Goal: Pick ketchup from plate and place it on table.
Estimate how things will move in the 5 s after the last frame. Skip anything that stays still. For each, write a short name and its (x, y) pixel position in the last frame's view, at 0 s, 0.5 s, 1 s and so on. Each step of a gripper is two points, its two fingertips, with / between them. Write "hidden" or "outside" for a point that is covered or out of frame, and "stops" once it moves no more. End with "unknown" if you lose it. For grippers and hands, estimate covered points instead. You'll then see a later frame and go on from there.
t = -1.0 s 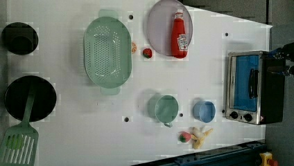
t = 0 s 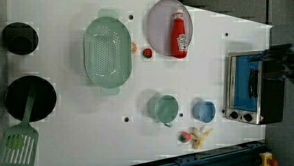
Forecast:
red ketchup bottle: (179, 36) (179, 36) (179, 36) (179, 36) (178, 34) (186, 33) (227, 34) (258, 46) (237, 71) (217, 79) (206, 81)
black robot gripper: (249, 59)/(261, 75) (199, 61)/(215, 69) (182, 50)/(197, 55) (175, 44)/(184, 48) (171, 43)/(180, 47) (176, 43)/(185, 47) (215, 44)/(224, 48) (245, 56)/(253, 59) (225, 79)/(233, 81) (214, 83)/(224, 87) (221, 79)/(232, 87)

